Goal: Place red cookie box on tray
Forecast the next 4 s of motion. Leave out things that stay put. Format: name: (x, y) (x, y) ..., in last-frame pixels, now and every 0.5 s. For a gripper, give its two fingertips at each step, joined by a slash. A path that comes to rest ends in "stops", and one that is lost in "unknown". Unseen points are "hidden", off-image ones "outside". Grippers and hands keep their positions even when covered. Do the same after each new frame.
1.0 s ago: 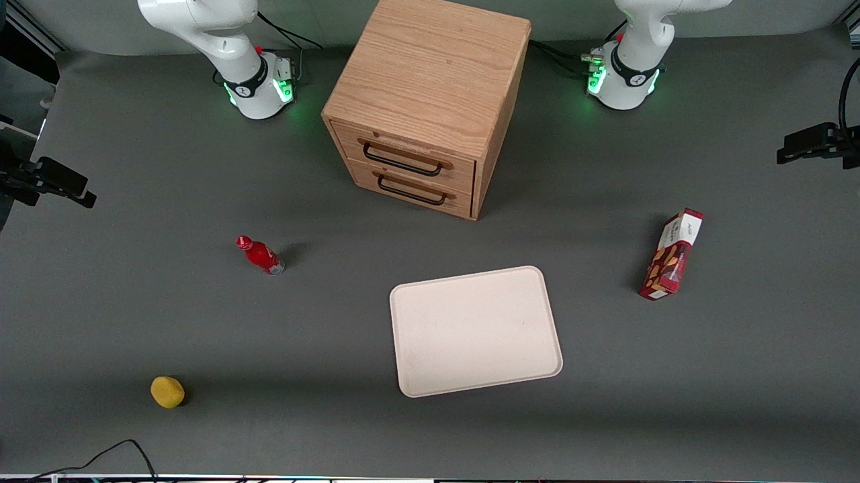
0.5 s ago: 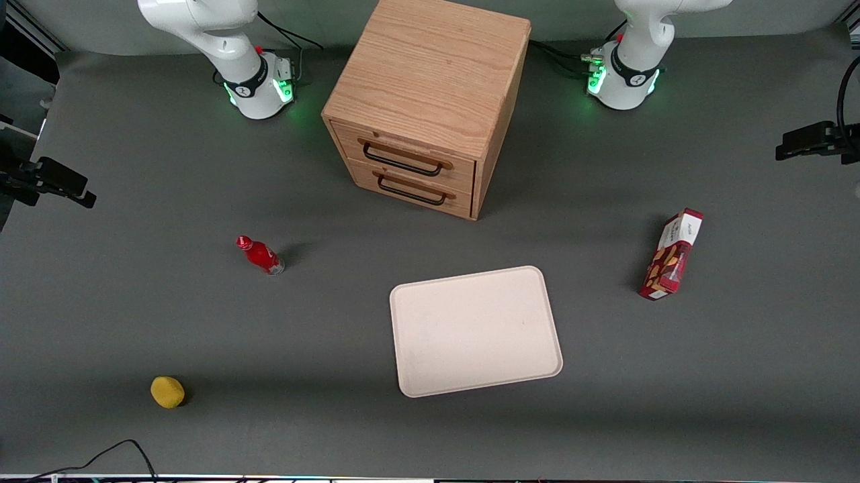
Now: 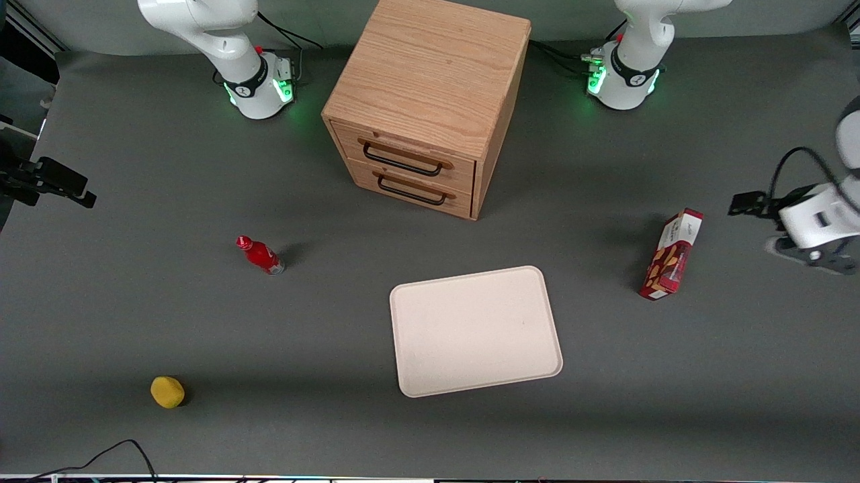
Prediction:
red cookie box: (672, 254) (672, 254) (671, 256) (651, 257) (619, 255) (555, 291) (535, 313) stops
right gripper: (771, 248)/(816, 264) (693, 254)/(730, 267) (662, 259)/(687, 267) (644, 264)/(666, 266) (614, 270)/(640, 267) (548, 303)/(570, 298) (551, 318)/(575, 312) (670, 284)/(709, 277) (804, 205)/(847, 204)

